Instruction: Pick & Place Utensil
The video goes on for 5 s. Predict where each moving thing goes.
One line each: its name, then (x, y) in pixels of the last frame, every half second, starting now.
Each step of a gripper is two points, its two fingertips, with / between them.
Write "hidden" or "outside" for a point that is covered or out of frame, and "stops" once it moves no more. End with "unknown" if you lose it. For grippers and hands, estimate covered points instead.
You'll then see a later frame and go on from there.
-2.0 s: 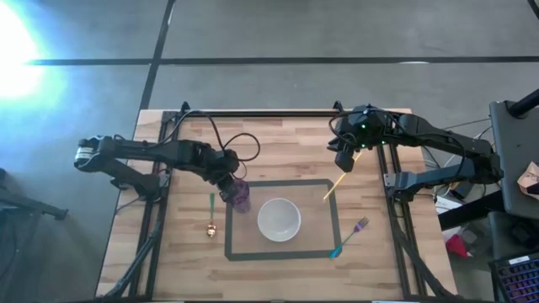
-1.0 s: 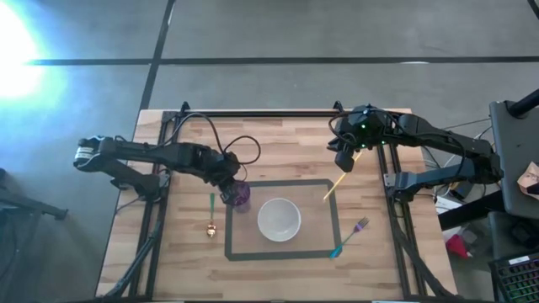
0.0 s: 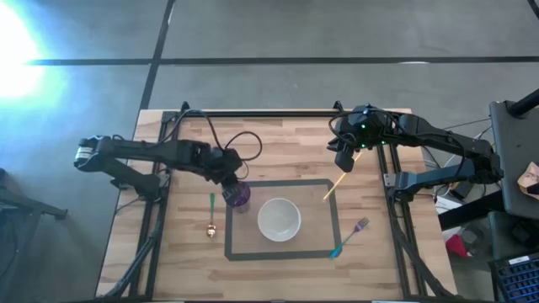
robot's left gripper: (236, 176)/(240, 184) (224, 172)/(229, 180) (211, 178)/(217, 186) (201, 195)/(209, 201) (203, 209)/(211, 213) (201, 215)/(209, 218) (203, 217)/(210, 220) (205, 218)/(213, 221) (207, 216)/(214, 220) (204, 216)/(210, 219) (205, 218)/(206, 218)

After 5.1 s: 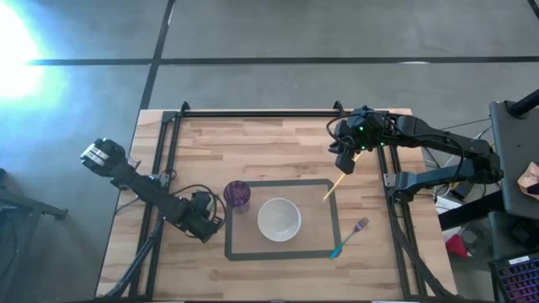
gold spoon with green handle: (211, 215) (208, 210) (205, 199) (206, 184) (211, 171) (216, 158) (227, 148) (245, 146) (260, 149) (264, 151) (264, 152)
robot's left gripper: (205, 218)/(205, 218) (202, 215)/(202, 215) (204, 203)/(204, 204) (208, 188)/(208, 188) (212, 171)/(212, 171) (217, 158)/(218, 158) (229, 147)/(229, 148) (247, 146)/(247, 147) (259, 150)/(260, 151) (263, 153)/(263, 153) (264, 153)/(264, 153)
robot's right gripper: (329, 151)/(330, 148) (329, 151)/(330, 148) (329, 151)/(330, 148) (329, 151)/(330, 148) (329, 151)/(330, 148) (326, 152)/(327, 150) (319, 169)/(319, 166) (306, 170)/(306, 167) (298, 166)/(297, 163) (290, 161)/(291, 153) (277, 152)/(280, 140)

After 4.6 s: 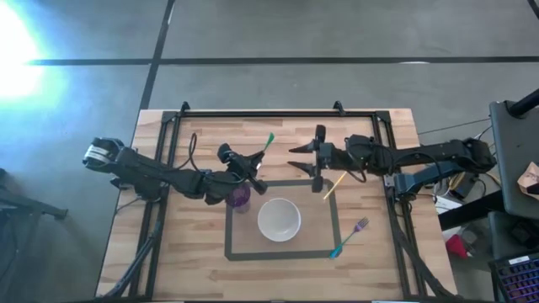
gold spoon with green handle: (264, 151) (264, 152) (264, 152) (264, 153) (266, 154) (272, 153) (301, 148) (311, 154) (317, 163) (316, 174) (305, 186)
robot's left gripper: (263, 153)/(264, 154) (264, 153)/(264, 153) (263, 154)/(264, 154) (263, 154)/(264, 154) (263, 154)/(264, 154) (264, 154)/(268, 159) (260, 151)/(267, 159) (260, 161)/(264, 171) (261, 168)/(264, 178) stops
robot's right gripper: (289, 161)/(289, 151) (274, 153)/(277, 141) (268, 144)/(273, 133) (266, 142)/(268, 138) (266, 143)/(266, 143) (273, 146)/(273, 146) (302, 141)/(302, 141) (324, 145)/(324, 145) (325, 156)/(325, 156) (323, 162)/(323, 162) (311, 176)/(311, 176)

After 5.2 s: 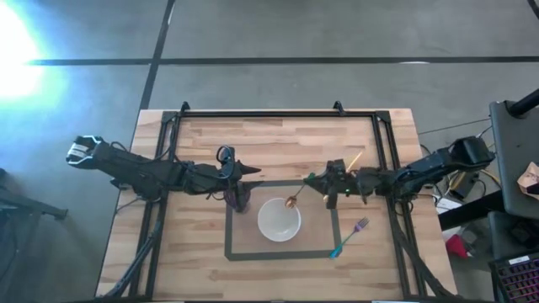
gold spoon with green handle: (299, 191) (288, 199) (285, 206) (282, 209) stops
robot's right gripper: (303, 180)/(303, 180) (290, 188)/(290, 188) (284, 195)/(284, 195) (282, 197)/(282, 197) (282, 199)/(282, 199) (283, 198)/(283, 198) (284, 198)/(285, 197) (284, 199)/(285, 195) (287, 200)/(289, 194) (297, 196)/(299, 189) (320, 190)/(321, 184)

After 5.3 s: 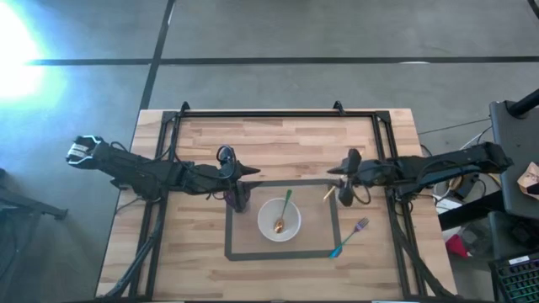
robot's right gripper: (325, 181)/(327, 173) (335, 169)/(337, 159) (336, 177)/(335, 167) (336, 189)/(334, 179) (339, 193)/(336, 184) (340, 189)/(336, 180) (339, 188)/(337, 183) (338, 184)/(338, 184) (339, 182)/(339, 182) (335, 174)/(335, 174) (321, 165)/(321, 165)

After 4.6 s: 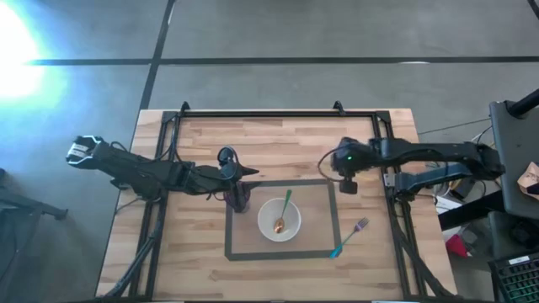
yellow straw: hidden hidden (317, 173) (309, 170) (292, 171) (273, 176) (265, 178) (267, 178) (269, 179) (255, 169) (240, 159)
robot's left gripper: (259, 172)/(262, 182) (259, 172)/(262, 182) (262, 169)/(265, 180) (264, 166)/(267, 177) (267, 167)/(269, 179) (267, 170)/(269, 182) (267, 170)/(269, 182) (268, 175)/(268, 176) (268, 176)/(268, 176) (260, 165)/(260, 165) (240, 149)/(240, 149)
robot's right gripper: (333, 171)/(333, 171) (319, 166)/(319, 166) (315, 168)/(315, 168) (312, 166)/(312, 166) (290, 171)/(290, 171) (271, 178)/(271, 178) (265, 179)/(265, 179) (267, 177)/(267, 177) (269, 177)/(269, 176) (294, 176)/(293, 167) (318, 177)/(317, 169)

